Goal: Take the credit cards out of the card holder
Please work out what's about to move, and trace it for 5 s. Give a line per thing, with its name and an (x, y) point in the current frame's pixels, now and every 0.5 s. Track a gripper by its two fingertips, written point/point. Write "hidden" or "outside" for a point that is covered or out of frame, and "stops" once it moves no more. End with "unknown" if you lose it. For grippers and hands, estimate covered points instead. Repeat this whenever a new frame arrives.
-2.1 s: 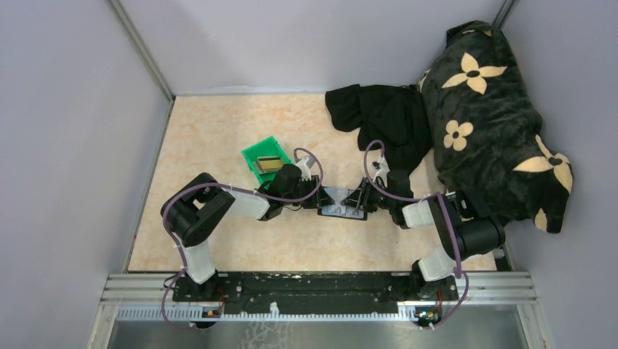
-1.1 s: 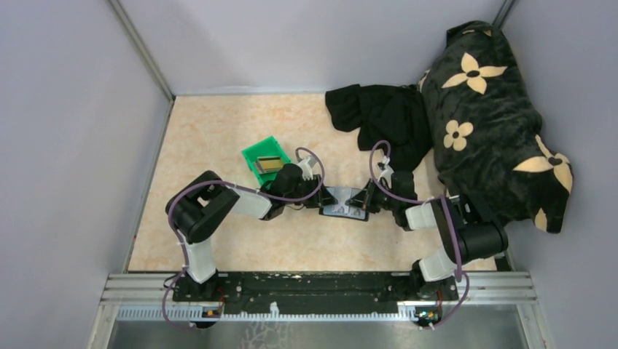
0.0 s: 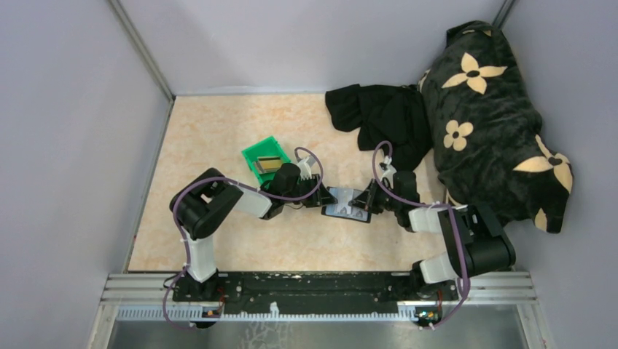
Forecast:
silver credit card: (345, 202) (354, 201) (356, 183) (348, 179) (341, 176) (338, 184) (335, 189) (325, 174) (297, 168) (264, 165) hidden
robot's left gripper: (333, 201)/(337, 201) (332, 201)/(337, 201) (325, 194)/(335, 193) (327, 164)/(337, 167) (333, 169)/(336, 175) (335, 179)/(333, 184) (333, 179)/(332, 181) (327, 175)/(327, 175) (266, 143)/(266, 143) (249, 159)/(249, 159) (256, 157)/(256, 157)
robot's right gripper: (350, 203)/(350, 203) (359, 198)/(359, 198) (362, 183)/(362, 183) (352, 172)/(352, 172) (348, 177)/(348, 177) (347, 184)/(347, 184) (343, 190)/(343, 190) (344, 185)/(345, 185) stops

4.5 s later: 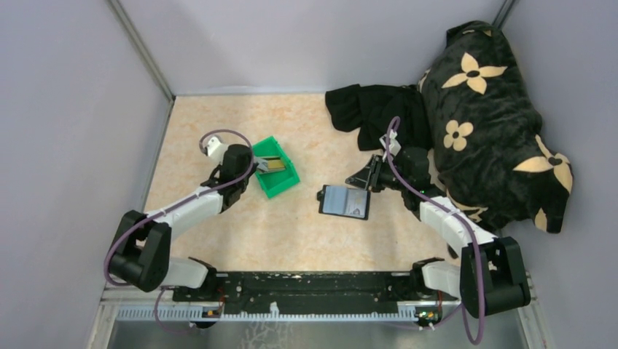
robot's left gripper: (249, 159)/(249, 159) (258, 158)/(258, 158) (259, 162)/(264, 158) (251, 161)/(264, 149) (273, 143)/(273, 143) (269, 177)/(269, 177) (270, 185)/(270, 185) (264, 181)/(264, 181) (263, 174)/(263, 174) (252, 165)/(274, 152) (253, 175)/(276, 164)

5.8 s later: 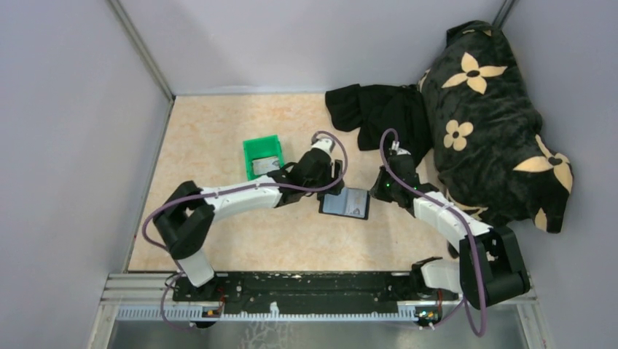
silver credit card: (355, 203) (355, 203) (355, 203) (354, 202) (354, 202) (354, 202) (353, 202) (348, 202) (343, 201) (331, 202) (325, 193)
robot's left gripper: (325, 180)/(342, 184) (348, 197)/(348, 197) (346, 202)/(346, 202) (342, 201)/(351, 201) (343, 201)/(350, 201) (343, 201)/(350, 201) (345, 201)/(348, 201) (346, 202)/(346, 202) (334, 202)/(334, 202) (323, 204)/(323, 204) (318, 193)/(318, 193)
robot's right gripper: (370, 192)/(372, 192) (367, 202)/(367, 202) (360, 199)/(360, 199) (356, 198)/(356, 198) (360, 200)/(360, 200) (365, 205)/(365, 205) (363, 205)/(363, 205) (362, 204)/(362, 204) (358, 201)/(358, 201) stops

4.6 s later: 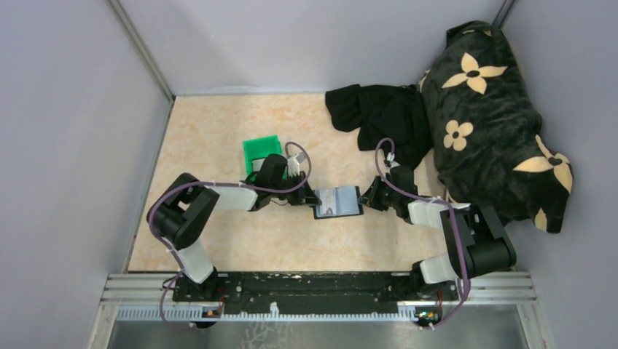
silver credit card: (327, 202) (324, 189) (331, 186) (334, 185) (335, 184) (332, 189) (327, 199) (302, 171) (271, 161) (257, 161) (263, 160)
robot's left gripper: (321, 202)/(321, 202) (319, 190)/(319, 190) (323, 187)/(323, 187) (326, 185)/(326, 185) (327, 186)/(327, 186) (324, 183)/(328, 184) (326, 186)/(326, 186) (311, 170)/(311, 170) (254, 151)/(254, 151) (247, 155)/(247, 155) (256, 149)/(256, 149)
robot's right gripper: (358, 201)/(358, 201) (358, 200)/(358, 200) (341, 180)/(349, 180) (338, 181)/(343, 180) (339, 183)/(339, 183) (336, 188)/(336, 188) (332, 198)/(332, 198) (341, 190)/(341, 187) (344, 190)/(350, 190) stops

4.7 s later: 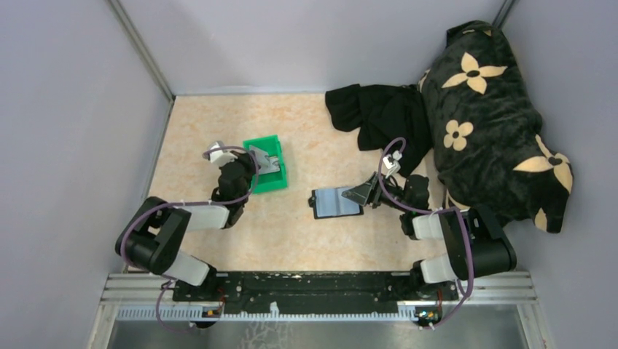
robot's left gripper: (251, 151)/(251, 151) (260, 153)/(260, 153) (262, 154)/(263, 153) (249, 149)/(254, 145) (285, 147)/(300, 144) (317, 187)/(317, 187) (309, 200)/(309, 200) (303, 196)/(303, 196) (303, 196)/(303, 196) (305, 197)/(305, 197) (331, 195)/(331, 195)
robot's right gripper: (343, 192)/(349, 192) (342, 193)/(348, 194) (342, 192)/(346, 193) (341, 192)/(345, 193) (345, 187)/(351, 189) (360, 196)/(360, 196) (335, 206)/(351, 203) (321, 210)/(339, 202) (328, 204)/(330, 203) (330, 207)/(330, 207) (327, 210)/(327, 210)

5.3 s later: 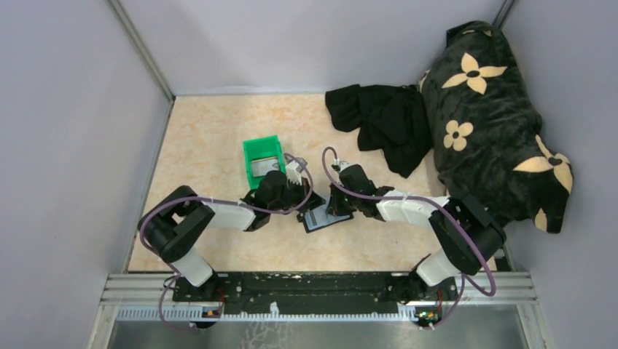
robot's left gripper: (325, 201)/(325, 201) (317, 211)/(317, 211) (323, 206)/(323, 206) (335, 200)/(335, 200) (324, 201)/(324, 201) (308, 215)/(308, 215) (305, 216)/(305, 216) (309, 214)/(309, 214) (314, 209)/(314, 209) (321, 207)/(327, 207) (324, 211)/(329, 212)
robot's right gripper: (327, 211)/(327, 211) (327, 210)/(327, 210) (323, 204)/(332, 202) (339, 192)/(344, 191) (337, 205)/(337, 205) (332, 213)/(332, 213) (332, 212)/(332, 212) (331, 212)/(331, 212) (331, 212)/(331, 212) (330, 212)/(330, 212) (334, 208)/(334, 208)

